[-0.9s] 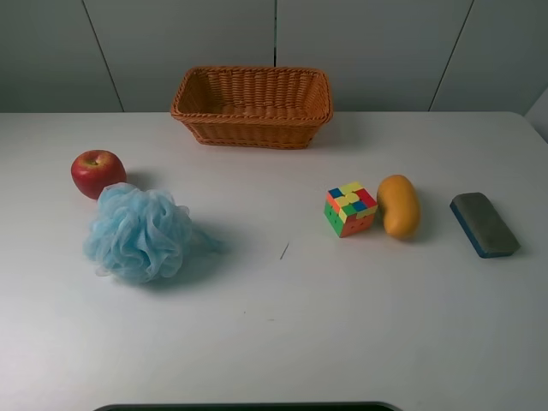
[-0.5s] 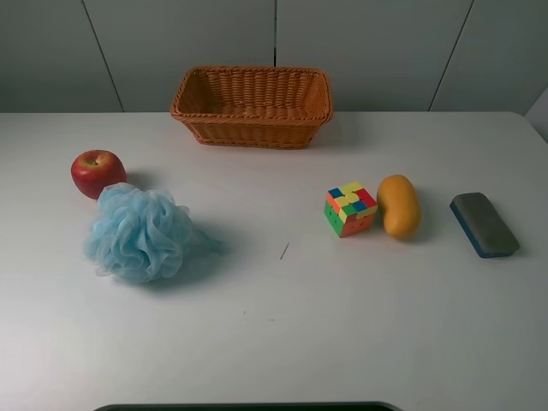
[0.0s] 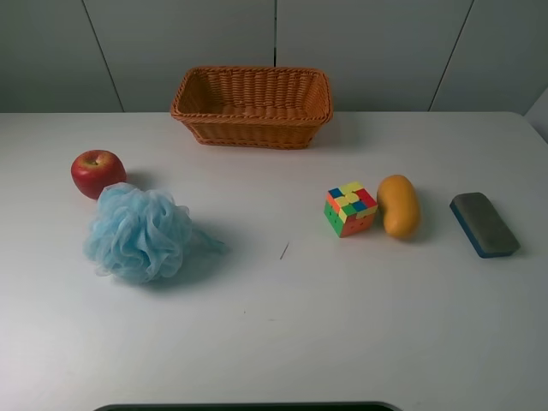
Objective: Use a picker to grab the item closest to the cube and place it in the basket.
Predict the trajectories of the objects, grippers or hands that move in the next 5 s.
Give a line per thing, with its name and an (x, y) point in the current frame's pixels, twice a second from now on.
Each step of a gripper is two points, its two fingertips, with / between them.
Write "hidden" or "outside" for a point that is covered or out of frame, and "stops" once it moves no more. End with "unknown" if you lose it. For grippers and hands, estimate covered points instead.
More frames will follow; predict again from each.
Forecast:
yellow-orange mango: (399, 206) (399, 206) (399, 206) (399, 206) (399, 206) (399, 207) (401, 208) (401, 204) (411, 72) (364, 60) (306, 77)
black robot gripper: outside (507, 123)/(544, 117) (394, 170)/(455, 162) (381, 193)/(436, 185) (375, 199)/(428, 192) (380, 202)/(419, 196) (379, 215)/(419, 208) (380, 213)/(419, 206) (389, 80)/(434, 73) (345, 71)/(386, 62) (290, 91)/(325, 82)

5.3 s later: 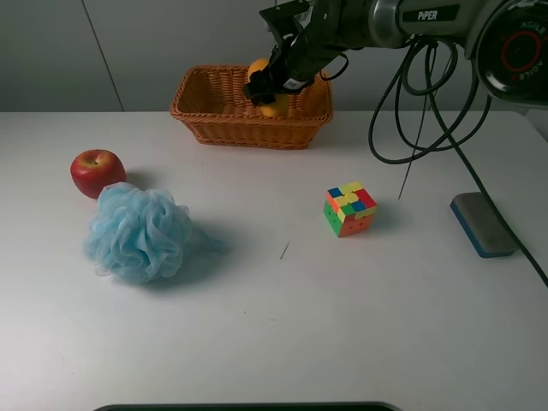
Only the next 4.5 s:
yellow-orange mango: (269, 88) (264, 93) (259, 102) stops
black robot gripper: (255, 104)/(286, 94) (260, 79)/(295, 66) outside outside outside outside outside outside outside outside

